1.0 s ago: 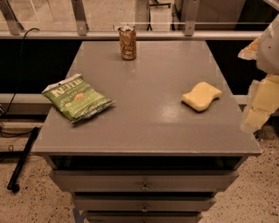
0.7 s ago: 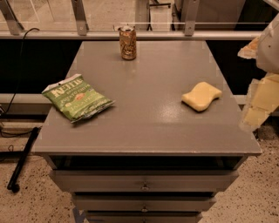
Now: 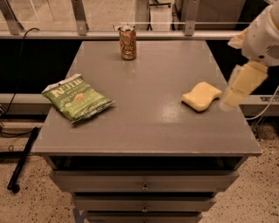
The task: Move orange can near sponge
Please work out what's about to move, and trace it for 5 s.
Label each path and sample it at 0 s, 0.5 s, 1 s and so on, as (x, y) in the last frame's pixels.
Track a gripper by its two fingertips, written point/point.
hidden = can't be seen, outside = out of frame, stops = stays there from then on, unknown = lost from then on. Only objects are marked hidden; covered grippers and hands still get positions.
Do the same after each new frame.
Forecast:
orange can: (128, 43) (128, 43) (128, 43) (128, 43) (128, 43) (128, 43) (128, 43) (128, 43) (128, 43) (134, 41) (149, 40)
robot gripper: (224, 108)/(229, 44) (190, 80)/(207, 32) (167, 61)/(186, 27) (154, 55)/(171, 27) (140, 49)/(157, 26) (129, 46)/(144, 27) (121, 46)/(136, 28) (116, 45)/(130, 29) (117, 41)/(126, 32) (125, 39)/(132, 33) (140, 38)/(146, 32)

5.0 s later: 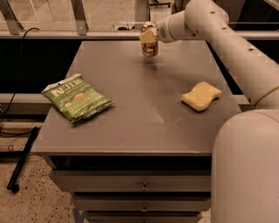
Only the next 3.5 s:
orange can: (149, 40) (172, 47) (185, 53) (192, 57) (200, 61) (200, 65) (200, 67) (200, 67)
robot gripper: (140, 38)/(146, 32) (163, 46)/(167, 38) (175, 51)/(179, 43) (182, 54)/(186, 46) (190, 58)/(193, 49) (186, 62)/(192, 51) (178, 68)/(188, 49) (187, 72)/(195, 53)

